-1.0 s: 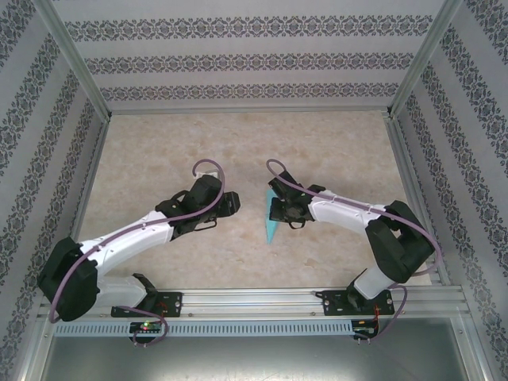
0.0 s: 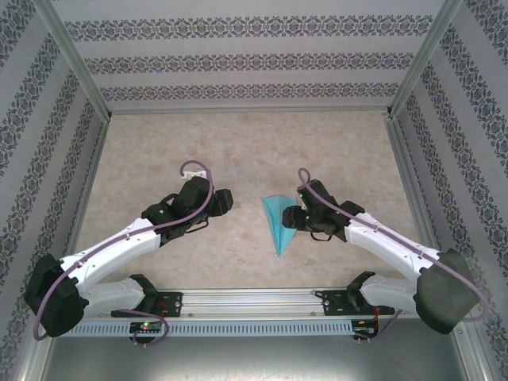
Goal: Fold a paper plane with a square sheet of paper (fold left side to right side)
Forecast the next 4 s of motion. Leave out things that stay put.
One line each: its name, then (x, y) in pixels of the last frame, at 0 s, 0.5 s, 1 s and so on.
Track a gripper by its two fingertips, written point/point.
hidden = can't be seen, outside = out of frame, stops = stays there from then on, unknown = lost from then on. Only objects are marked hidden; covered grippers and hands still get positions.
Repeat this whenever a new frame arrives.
blue paper plane: (280, 220) (280, 216) (279, 212) (279, 208) (279, 195) (279, 182) (279, 172) stops
robot's left gripper: (210, 199)/(228, 196) (209, 199)/(228, 196) (209, 199)/(228, 197) (203, 199)/(226, 197) (200, 198)/(224, 196) (191, 197)/(217, 194) (173, 193)/(197, 185) (145, 198)/(172, 190) (142, 192)/(171, 190)
robot's right gripper: (287, 219)/(300, 221) (277, 232)/(289, 232) (271, 235)/(283, 235) (279, 216)/(279, 216) (276, 177)/(277, 177) (273, 184)/(280, 184) (281, 175)/(296, 173) (331, 182)/(359, 187) (329, 177)/(356, 178)

